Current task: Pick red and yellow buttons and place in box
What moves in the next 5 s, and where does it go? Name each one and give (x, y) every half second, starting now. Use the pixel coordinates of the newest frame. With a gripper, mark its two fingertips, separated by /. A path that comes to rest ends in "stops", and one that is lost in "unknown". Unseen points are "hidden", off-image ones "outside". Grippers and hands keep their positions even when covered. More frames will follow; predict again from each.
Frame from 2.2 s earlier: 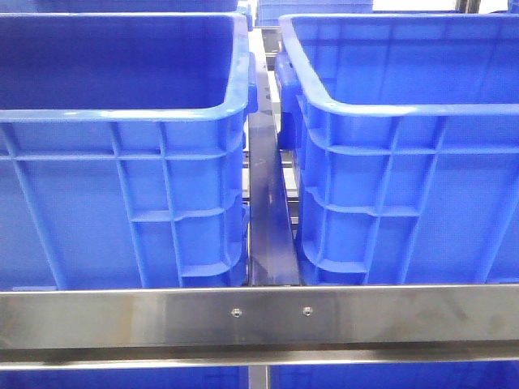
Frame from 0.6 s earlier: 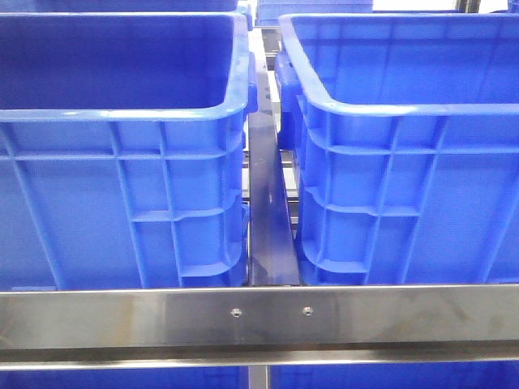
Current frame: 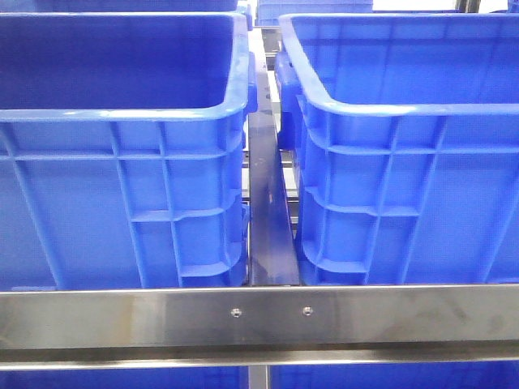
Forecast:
left gripper: outside outside (4, 88)/(74, 81) (41, 121)/(106, 117) (54, 147)/(107, 144) (59, 164)/(98, 163) (65, 138)/(95, 134) (79, 58)/(107, 45) outside outside outside

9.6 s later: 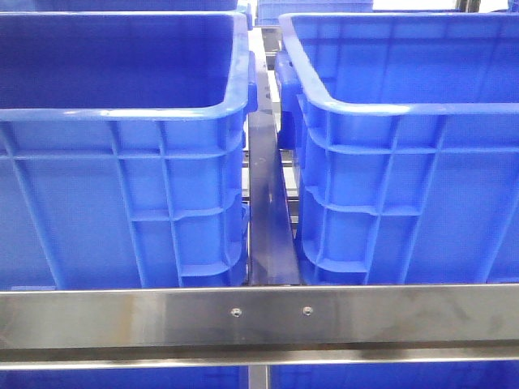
red push button: hidden (423, 2) (434, 62) (440, 99) hidden hidden hidden hidden hidden hidden hidden
right gripper: outside outside (431, 36)/(444, 73) (438, 80)/(450, 115) (427, 100)/(442, 135) (425, 90)/(449, 147) (440, 79)/(466, 139) (455, 41)/(483, 99) outside outside outside

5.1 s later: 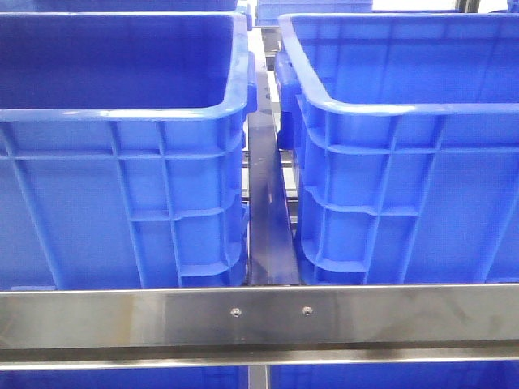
left gripper: outside outside (0, 34)/(39, 24) (0, 89)/(27, 85) (0, 146)/(24, 143) (0, 167)/(36, 165) (0, 173)/(19, 172) (0, 100)/(7, 98) outside outside outside

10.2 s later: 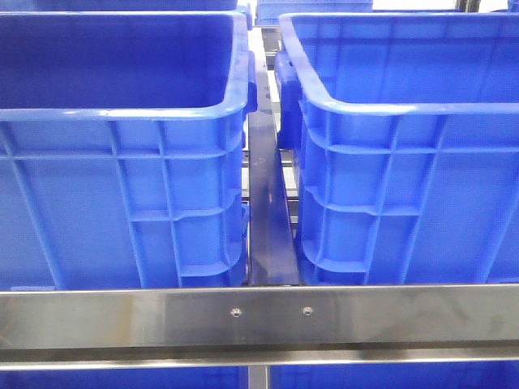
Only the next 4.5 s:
yellow push button: hidden hidden hidden (451, 36) (455, 83) (447, 87) (441, 98) (438, 105) stops
right gripper: outside outside outside outside (459, 59)/(467, 94) (453, 58)/(462, 98) (449, 54)/(466, 108) (455, 32)/(480, 92) (468, 3)/(496, 61) outside

